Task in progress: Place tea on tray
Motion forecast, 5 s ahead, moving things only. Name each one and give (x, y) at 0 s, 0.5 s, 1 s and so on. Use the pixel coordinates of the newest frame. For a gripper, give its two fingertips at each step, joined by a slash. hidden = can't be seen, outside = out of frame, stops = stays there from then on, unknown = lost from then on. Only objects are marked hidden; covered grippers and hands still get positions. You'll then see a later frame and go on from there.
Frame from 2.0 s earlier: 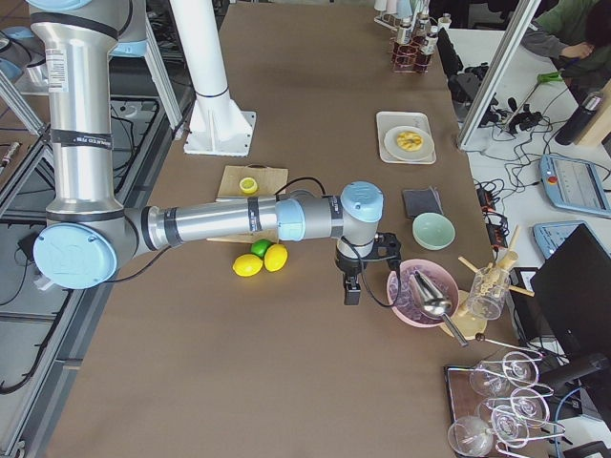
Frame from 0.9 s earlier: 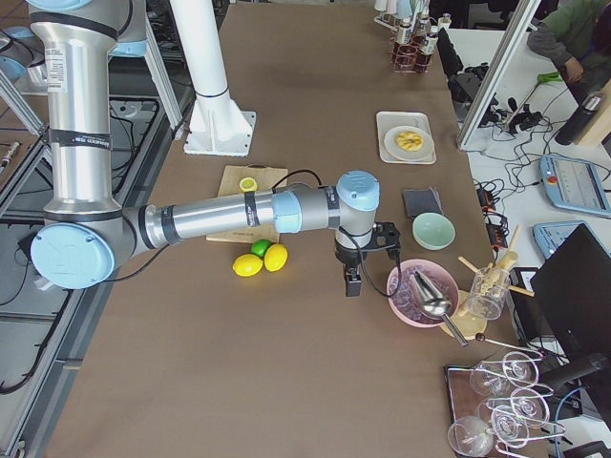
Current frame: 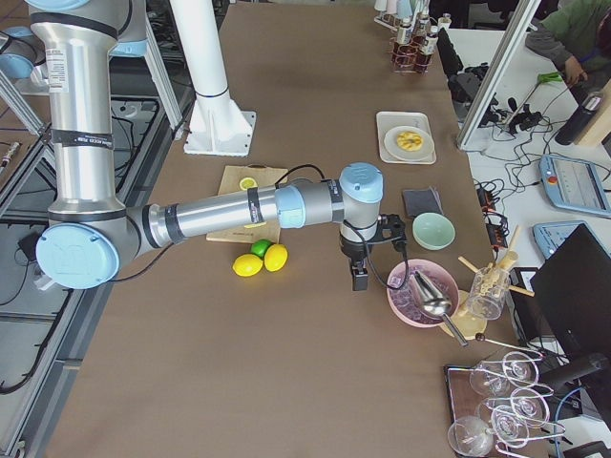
robot's left gripper: outside outside outside outside outside (401, 5)/(400, 14) (407, 11)/(406, 19) (406, 20)/(405, 27) (406, 20)/(405, 26) stops
robot's right gripper: (351, 259)/(357, 288) (348, 258)/(357, 288) (355, 249)/(368, 278) (375, 221)/(388, 248) (384, 197)/(395, 220) (384, 190)/(396, 213) stops

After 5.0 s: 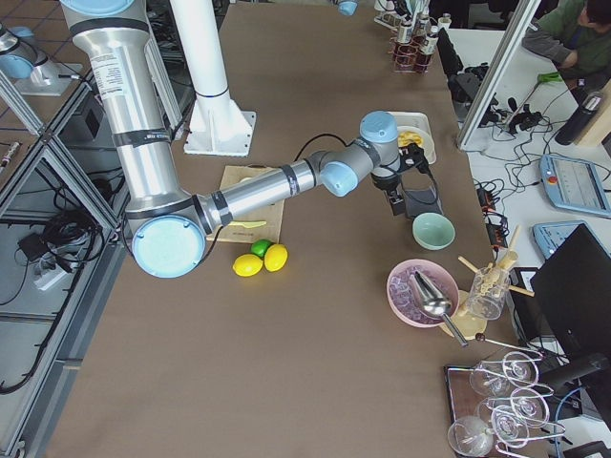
tea bottle with white cap: (403, 46) (401, 34) (398, 23) (394, 16) (372, 52) (350, 89) (340, 100) (330, 110) stops
robot's left gripper: (407, 19)/(407, 22) outside/(411, 1) outside outside (387, 26)/(384, 29) (358, 64)/(353, 67) (339, 83)/(334, 87) (333, 89)/(328, 93) (334, 89)/(330, 93) (334, 89)/(329, 94) (340, 72)/(328, 83)
robot's right gripper: (385, 190)/(397, 213) (385, 190)/(397, 213) (384, 189)/(397, 212) (384, 188)/(397, 211) (386, 184)/(399, 207) (386, 183)/(399, 206) (386, 183)/(399, 206) (386, 183)/(399, 205) (385, 182)/(398, 204) stops

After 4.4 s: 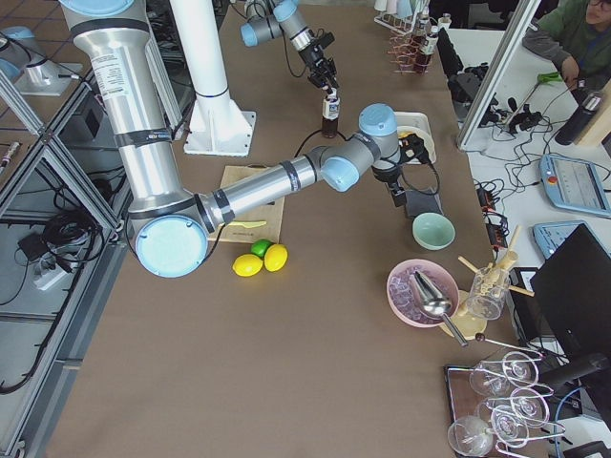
robot's left gripper: (334, 89)/(330, 94) (338, 78)/(326, 89) (355, 54)/(344, 62) (359, 19)/(353, 27) outside outside stops
robot's right gripper: (386, 182)/(399, 204) (387, 180)/(399, 203) (390, 167)/(403, 189) (385, 130)/(398, 151) (365, 89)/(379, 107) (335, 75)/(349, 89) (326, 81)/(339, 93) (326, 87)/(338, 98) (327, 88)/(337, 97) (328, 90)/(336, 97) (332, 88)/(337, 92)

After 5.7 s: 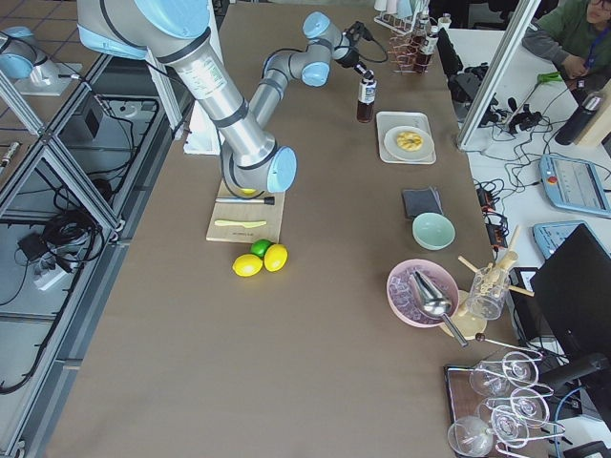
tea bottle with white cap: (366, 98) (382, 99) (399, 100) (405, 101) stops
robot's right gripper: (366, 74)/(371, 78) (396, 66)/(400, 70) (408, 73)/(411, 77) (409, 78)/(413, 82) (409, 79)/(412, 83) (407, 75)/(416, 85) (416, 76)/(425, 90) (417, 100)/(423, 116) (392, 167)/(403, 186) (353, 245)/(365, 271) (332, 278)/(338, 309)

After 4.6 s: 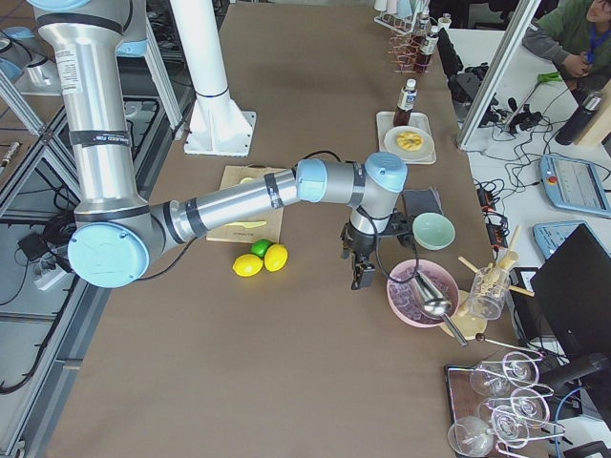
robot's right gripper: (345, 259)/(355, 287) (330, 282)/(335, 314) (327, 290)/(331, 322) (327, 297)/(332, 329) (326, 303)/(333, 334) (325, 299)/(331, 330) (327, 290)/(332, 322) (329, 288)/(335, 319) (330, 286)/(336, 317) (331, 283)/(338, 314) (332, 281)/(339, 311)

